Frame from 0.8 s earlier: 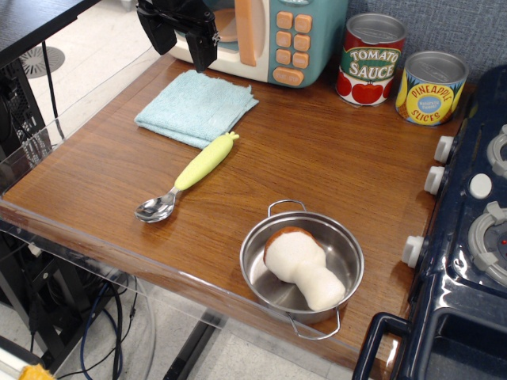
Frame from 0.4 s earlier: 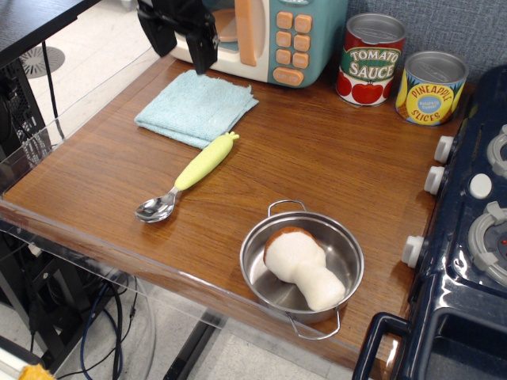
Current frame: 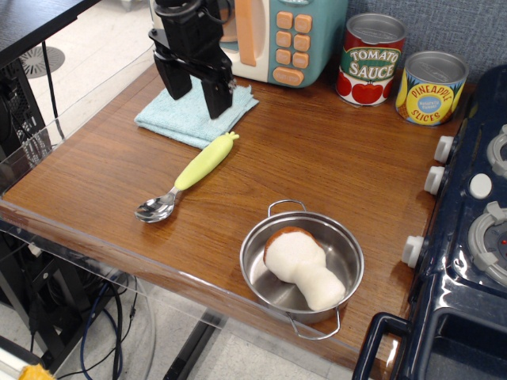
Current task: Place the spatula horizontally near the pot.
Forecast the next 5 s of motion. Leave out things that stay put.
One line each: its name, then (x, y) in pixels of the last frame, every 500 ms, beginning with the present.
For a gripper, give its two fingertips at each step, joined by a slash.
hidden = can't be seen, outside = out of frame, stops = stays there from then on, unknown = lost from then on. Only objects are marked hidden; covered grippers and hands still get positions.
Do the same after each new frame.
spoon with light green handle: (189, 177) (189, 177) (188, 177) (186, 177) (191, 173) (179, 150) (166, 158) (156, 177) (161, 193) (163, 198) (162, 198)
black robot gripper: (178, 98)/(217, 117) (180, 124)/(220, 146) (187, 147)/(223, 169) (200, 162)/(226, 179) (208, 155)/(231, 169) (187, 126)/(215, 134) (153, 138)/(181, 137) (120, 164)/(146, 152) (121, 188)/(145, 173) (122, 201)/(153, 179) (113, 177)/(155, 152)

